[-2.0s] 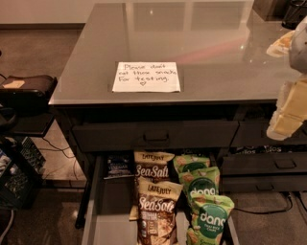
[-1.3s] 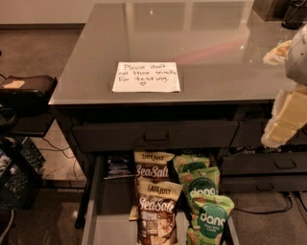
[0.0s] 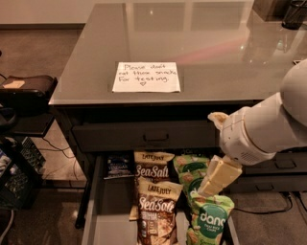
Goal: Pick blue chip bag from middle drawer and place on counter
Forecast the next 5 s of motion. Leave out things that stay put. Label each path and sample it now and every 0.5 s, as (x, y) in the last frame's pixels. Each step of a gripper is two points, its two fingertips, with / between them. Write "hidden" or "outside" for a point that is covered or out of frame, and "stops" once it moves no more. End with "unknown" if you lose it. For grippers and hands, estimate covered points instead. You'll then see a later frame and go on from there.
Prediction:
robot gripper: (210, 116)/(202, 193) (198, 123)/(195, 196) (177, 134)/(177, 201) (165, 152)/(164, 189) (157, 170)/(156, 179) (139, 178)/(140, 183) (114, 185)/(115, 190) (112, 184)/(113, 188) (110, 182)/(111, 187) (113, 178)/(113, 183) (115, 175)/(115, 179)

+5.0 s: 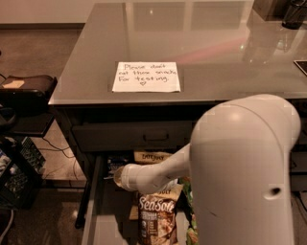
robot gripper: (115, 175)/(115, 179) (115, 174)/(115, 179) (118, 168)/(118, 180) (119, 168)/(118, 180) (120, 166)/(118, 181) (120, 165)/(118, 182) (120, 163)/(119, 183) (121, 162)/(120, 182) (122, 163)/(121, 180) (122, 163)/(121, 177) (122, 164)/(121, 175)

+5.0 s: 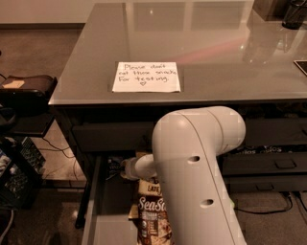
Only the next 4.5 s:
blue chip bag: (119, 163) (118, 162) (116, 162) (113, 162) (111, 165) (113, 171) (117, 176) (117, 178) (118, 180) (118, 181)
robot gripper: (122, 164)/(121, 175) (120, 167)/(120, 171) (117, 166)/(117, 169) (113, 166)/(113, 170) (109, 168)/(109, 173) (112, 175)/(112, 180) (116, 180)/(116, 186) (118, 182)/(119, 187) (120, 184)/(120, 189) (121, 186)/(121, 191)

